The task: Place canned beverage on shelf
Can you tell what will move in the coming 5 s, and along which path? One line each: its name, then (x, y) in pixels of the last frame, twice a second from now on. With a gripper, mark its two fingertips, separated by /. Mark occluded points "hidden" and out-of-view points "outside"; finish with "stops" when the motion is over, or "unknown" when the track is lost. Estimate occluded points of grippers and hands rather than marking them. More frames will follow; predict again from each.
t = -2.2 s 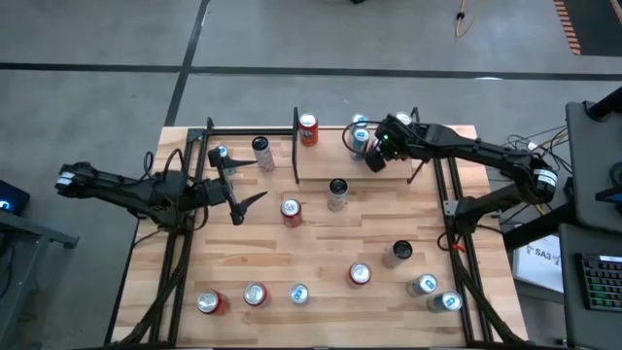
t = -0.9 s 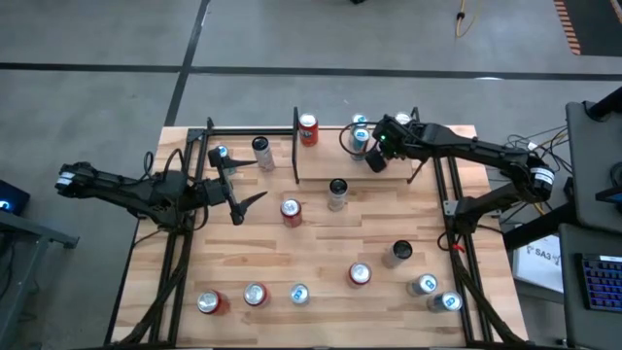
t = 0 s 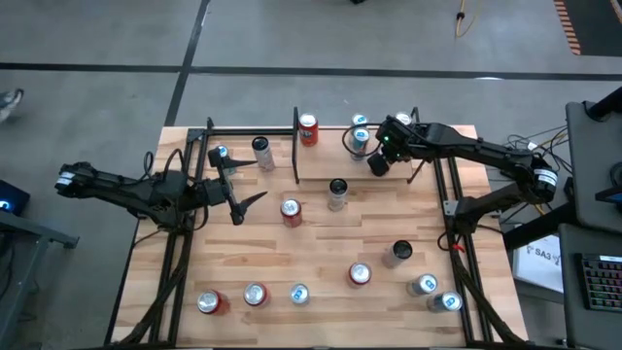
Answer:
robot's left gripper: (258, 162)/(267, 190) (258, 162)/(267, 190) (258, 162)/(267, 190) (258, 162)/(267, 190) (258, 162)/(267, 190) (258, 162)/(267, 190) (258, 162)/(267, 190) (258, 162)/(267, 190) (258, 163)/(267, 190) (263, 173)/(268, 202) (300, 189)/(304, 217)
robot's right gripper: (384, 154)/(384, 154) (379, 141)/(379, 141) (358, 119)/(358, 118) (358, 116)/(359, 116) (360, 115)/(360, 115) (358, 126)/(358, 126) (360, 130)/(360, 130) (358, 128)/(358, 128) (342, 150)/(342, 149) (341, 189)/(342, 189) (355, 199)/(355, 199)

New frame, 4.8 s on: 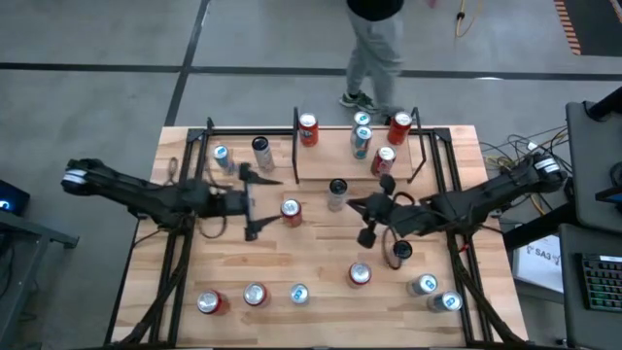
silver can with black top: (337, 194) (337, 194) (337, 194) (337, 194) (338, 194) (338, 196) (339, 189) (339, 176) (340, 164) (341, 158) (342, 158)
robot's left gripper: (284, 184)/(286, 214) (327, 187)/(333, 213) (344, 175)/(351, 198) (339, 176)/(347, 197) (341, 179)/(349, 199) (341, 183)/(347, 198) (345, 166)/(351, 182) (345, 143)/(351, 158) (341, 141)/(348, 155) (345, 144)/(352, 157) (344, 142)/(352, 159)
robot's right gripper: (347, 201)/(347, 201) (365, 194)/(365, 193) stops

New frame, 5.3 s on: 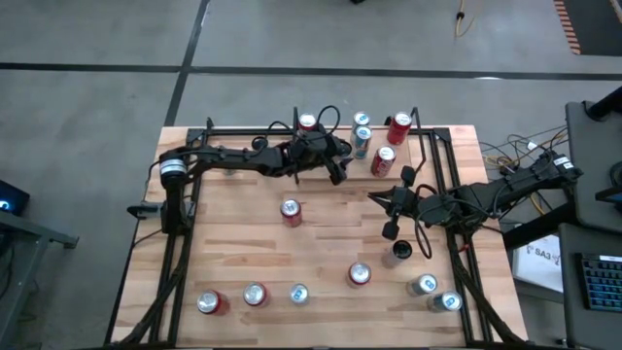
silver can with black top: (342, 158) (341, 158) (341, 158) (342, 157) (342, 157) (343, 153) (343, 150) (343, 149) (343, 147) (342, 145) (342, 141)
robot's left gripper: (344, 142)/(352, 158) (341, 136)/(349, 154) (333, 159)/(337, 176) (339, 169)/(340, 172) (339, 161)/(339, 161) (339, 153)/(339, 153) (345, 162)/(345, 162) (343, 153)/(343, 153) (341, 147)/(341, 147) stops

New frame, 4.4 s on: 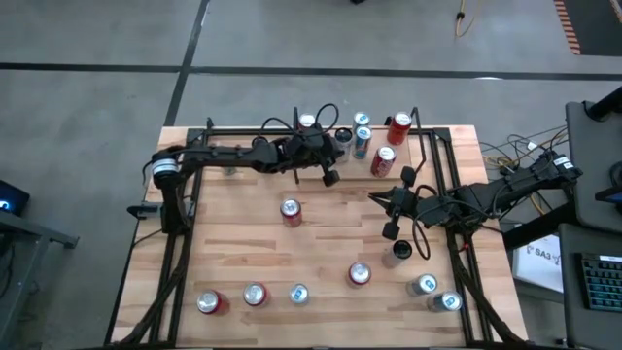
silver can with black top: (342, 146) (342, 142) (342, 137) (342, 136) (342, 134) (342, 130) stops
robot's left gripper: (343, 153)/(343, 153) (342, 151)/(342, 151) (342, 149)/(342, 149) (341, 144)/(341, 144) (342, 139)/(342, 139) (340, 131)/(340, 131) (338, 134)/(338, 134) (333, 130)/(333, 130) (336, 124)/(336, 124) (340, 150)/(340, 150) (302, 162)/(302, 162)
robot's right gripper: (368, 196)/(368, 196) (368, 196)/(368, 196) (368, 196)/(368, 196) (368, 196)/(368, 196) (368, 196)/(368, 196) (368, 196)/(368, 196) (368, 196)/(368, 196) (368, 195)/(369, 194) (369, 193)/(369, 192) (367, 192)/(367, 192) (352, 198)/(352, 198)

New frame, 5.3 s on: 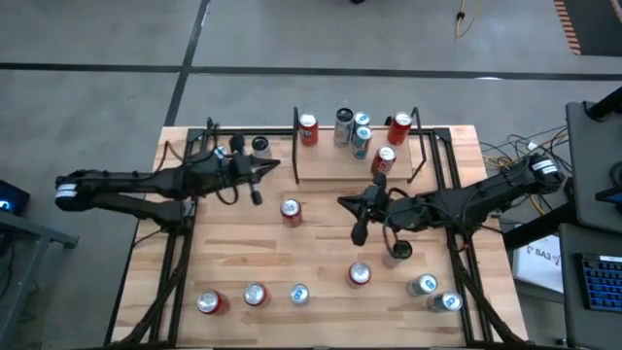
dark red soda can: (292, 213) (292, 213) (292, 213) (291, 213) (291, 213) (291, 212) (291, 212) (291, 211) (291, 208) (308, 184) (357, 141)
robot's left gripper: (280, 162)/(280, 162) (262, 159)/(262, 159) (249, 170)/(249, 170) (247, 183)/(247, 183) (246, 182)/(246, 182) (246, 180)/(246, 180) (246, 180)/(246, 180) (245, 177)/(245, 177) stops
robot's right gripper: (338, 200)/(338, 199) (317, 202)/(317, 202) (298, 199)/(298, 199) (291, 194)/(291, 193) (287, 200)/(289, 192) (284, 222)/(290, 197) (285, 216)/(293, 193) (285, 216)/(292, 196) (286, 212)/(292, 196) (293, 193)/(301, 176) (347, 139)/(364, 129)

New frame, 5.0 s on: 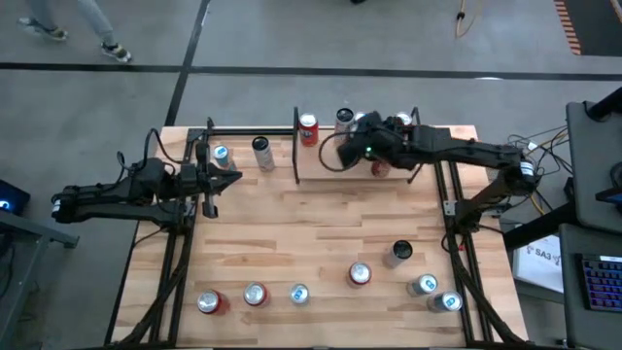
dark red soda can: (357, 141) (381, 133) (392, 132) (395, 138) (395, 143) (392, 142) (389, 141) (388, 140) (391, 139) (396, 137) (398, 138)
robot's right gripper: (347, 139)/(364, 129) (378, 123)/(397, 117) (394, 120)/(413, 115) (402, 131)/(421, 128) (395, 137)/(414, 135) (391, 139)/(409, 136) (390, 138)/(408, 135) (389, 138)/(407, 136) (391, 138)/(409, 136) (395, 128)/(414, 124) (400, 132)/(419, 125)

